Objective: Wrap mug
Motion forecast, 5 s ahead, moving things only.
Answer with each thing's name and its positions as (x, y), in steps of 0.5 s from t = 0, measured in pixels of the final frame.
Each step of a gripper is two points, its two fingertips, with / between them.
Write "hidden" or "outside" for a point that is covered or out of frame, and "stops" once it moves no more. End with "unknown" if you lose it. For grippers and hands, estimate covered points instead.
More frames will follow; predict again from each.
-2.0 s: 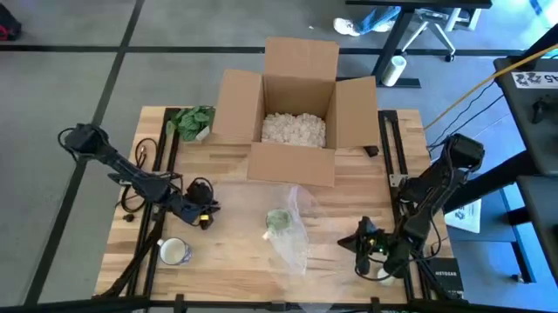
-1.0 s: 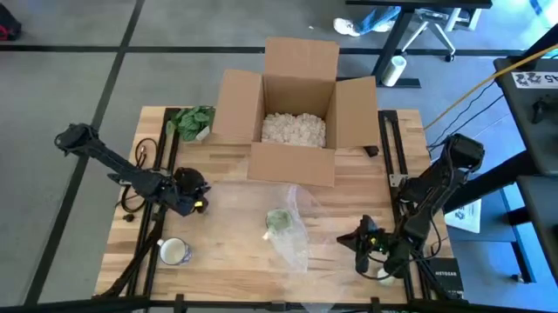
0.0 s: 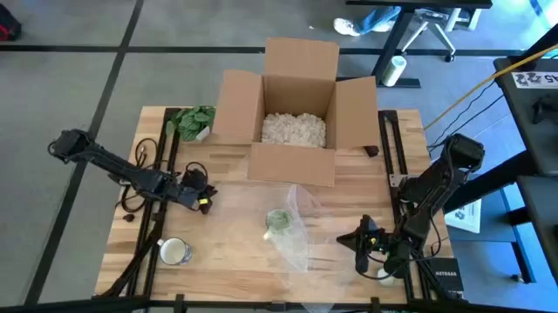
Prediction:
clear bubble wrap: (277, 235) (278, 235) (279, 235) (282, 237) (286, 239) stops
left gripper: (216, 190)/(217, 192) (225, 190)/(225, 192) (235, 189)/(235, 191) (258, 207)/(258, 210) (284, 225)/(283, 228) (291, 232)/(290, 235) (291, 235)/(288, 240) (290, 239)/(286, 247) (261, 242)/(257, 251) (237, 228)/(237, 237) (242, 233)/(244, 243)
right gripper: (337, 241)/(337, 239) (336, 239)/(336, 237) (335, 236)/(335, 234) (321, 227)/(321, 224) (309, 224)/(309, 222) (292, 212)/(292, 210) (285, 217)/(284, 214) (277, 219)/(276, 216) stops

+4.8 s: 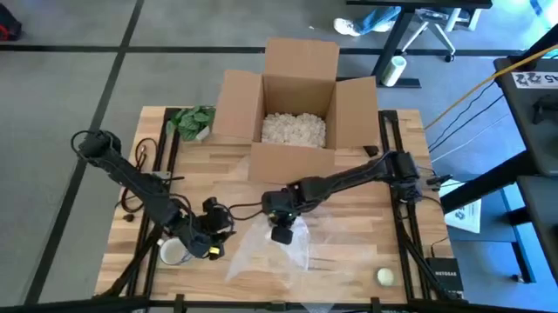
left gripper: (235, 224)/(236, 232) (253, 239)/(255, 249) (264, 226)/(266, 235) (268, 225)/(268, 234) (266, 225)/(267, 233) (259, 226)/(259, 235) (256, 235)/(257, 244) (266, 239)/(268, 250) (270, 228)/(270, 237) (271, 223)/(271, 232) (271, 219)/(273, 228)
right gripper: (276, 223)/(275, 219) (275, 223)/(274, 219) (275, 223)/(275, 219) (278, 226)/(278, 217) (279, 235)/(280, 215) (278, 233)/(279, 219) (276, 229)/(277, 224) (277, 229)/(278, 224) (277, 228)/(279, 223) (283, 234)/(284, 229) (290, 241)/(291, 238)

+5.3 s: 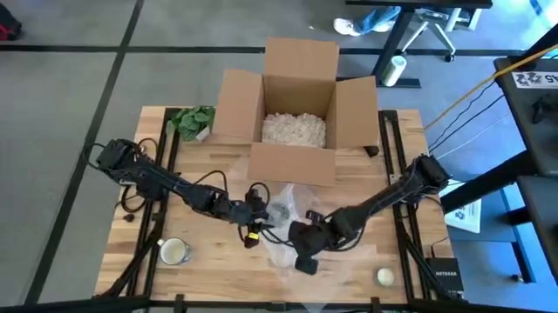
green mug: (278, 217) (278, 217) hidden hidden hidden hidden hidden hidden hidden (270, 228) (268, 230)
left gripper: (271, 217)/(274, 226) (271, 217)/(274, 225) (266, 222)/(267, 230) (255, 228)/(255, 236) (249, 234)/(250, 242) (255, 233)/(255, 242) (261, 231)/(261, 239) (263, 230)/(263, 239) (258, 235)/(258, 243) (254, 237)/(253, 245) (252, 236)/(251, 244)
right gripper: (294, 246)/(295, 243) (279, 229)/(280, 225) (274, 217)/(276, 214) (272, 216)/(274, 212) (271, 219)/(272, 215) (270, 221)/(272, 218) (271, 223)/(272, 219) (271, 224)/(272, 220) (273, 230)/(274, 215) (276, 232)/(279, 208) (272, 236)/(279, 211)

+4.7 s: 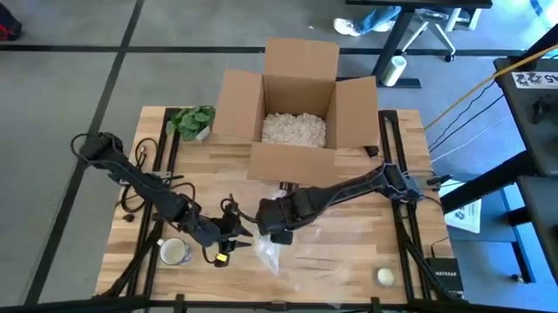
green mug: (270, 228) (267, 231) (261, 234) (254, 237) (247, 240) (247, 240) (247, 240) (247, 240) (247, 240) (247, 240) (251, 239)
left gripper: (253, 236)/(252, 244) (252, 236)/(251, 244) (251, 235)/(250, 244) (252, 235)/(250, 244) (252, 235)/(250, 243) (256, 225)/(255, 233) (250, 196)/(250, 204) (234, 205)/(233, 211) (222, 226)/(221, 232) (227, 236)/(226, 240) (238, 236)/(237, 239)
right gripper: (277, 231)/(282, 206) (269, 239)/(277, 214) (275, 240)/(284, 222) (292, 238)/(299, 229) (310, 236)/(314, 236) (291, 231)/(291, 229) (290, 216)/(290, 213) (291, 211)/(291, 209) (290, 213)/(290, 210) (284, 217)/(284, 214) (274, 226)/(274, 223)

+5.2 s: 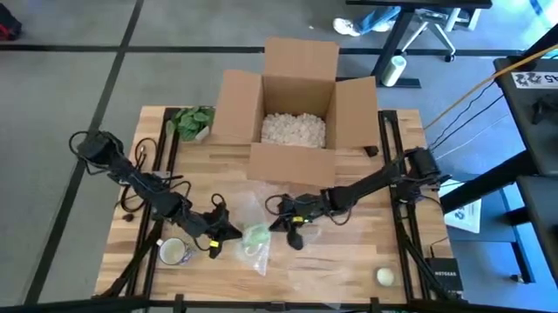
green mug: (255, 238) (259, 240) (248, 240) (248, 240) (252, 240) (262, 237) (269, 234) (270, 233) (270, 233) (272, 233) (275, 233)
left gripper: (242, 234)/(242, 237) (255, 229)/(255, 231) (253, 228)/(252, 230) (232, 234)/(231, 237) (235, 241)/(234, 244) (251, 234)/(250, 236) (264, 223)/(263, 225) (266, 223)/(265, 224) (252, 218)/(251, 221) (246, 212)/(245, 214) (247, 207)/(246, 208)
right gripper: (269, 230)/(269, 228) (276, 233)/(276, 230) (285, 226)/(285, 223) (283, 224)/(283, 221) (278, 226)/(278, 223) (280, 225)/(280, 222) (288, 219)/(288, 216) (282, 217)/(282, 214) (268, 230)/(267, 220) (274, 232)/(268, 220) (282, 233)/(272, 222)

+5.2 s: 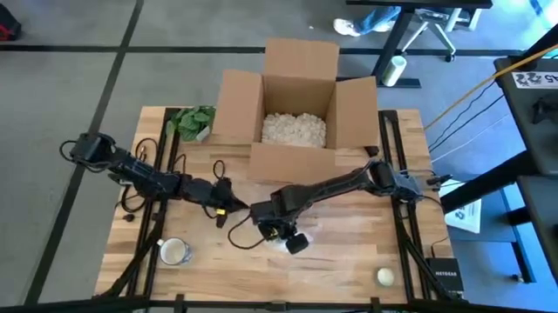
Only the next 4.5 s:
left gripper: (248, 206)/(248, 208) (250, 212)/(249, 214) (247, 200)/(246, 202) (245, 213)/(244, 215) (254, 216)/(253, 218) (261, 218)/(260, 221) (266, 220)/(265, 223) (262, 220)/(262, 223) (245, 208)/(244, 210) (239, 200)/(239, 202)
right gripper: (283, 233)/(274, 223) (280, 233)/(272, 223) (278, 233)/(270, 222) (276, 232)/(267, 222) (275, 233)/(266, 222) (273, 230)/(266, 220) (275, 228)/(269, 217) (273, 231)/(267, 220) stops

